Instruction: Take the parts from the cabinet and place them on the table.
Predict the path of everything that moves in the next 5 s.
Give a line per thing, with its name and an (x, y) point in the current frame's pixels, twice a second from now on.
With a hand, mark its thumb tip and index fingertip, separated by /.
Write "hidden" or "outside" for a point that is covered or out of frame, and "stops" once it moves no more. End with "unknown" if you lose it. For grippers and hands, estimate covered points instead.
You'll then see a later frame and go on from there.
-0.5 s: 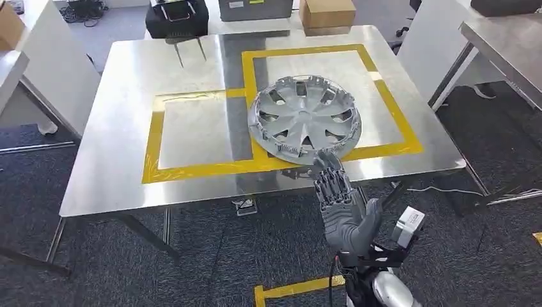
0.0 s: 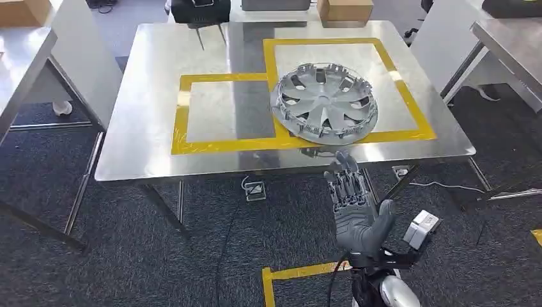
right robot hand: (388, 202)/(340, 153) (379, 219)/(345, 188) (371, 236)/(350, 223) (357, 255)/(346, 256) (337, 275)/(330, 285) (327, 289)/(323, 299) (331, 289)/(327, 301) (348, 286)/(346, 300) stops
human hand: outside outside outside (499, 132)/(495, 136) (437, 38)/(431, 37) (397, 11)/(390, 10) outside outside outside outside outside

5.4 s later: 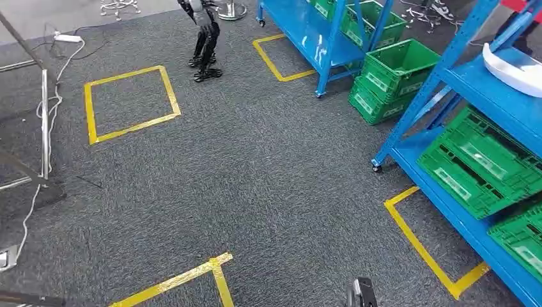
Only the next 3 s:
right robot hand: (350, 288)/(346, 303) (347, 284)/(344, 300) (344, 280)/(341, 297) (341, 279)/(337, 298) stops

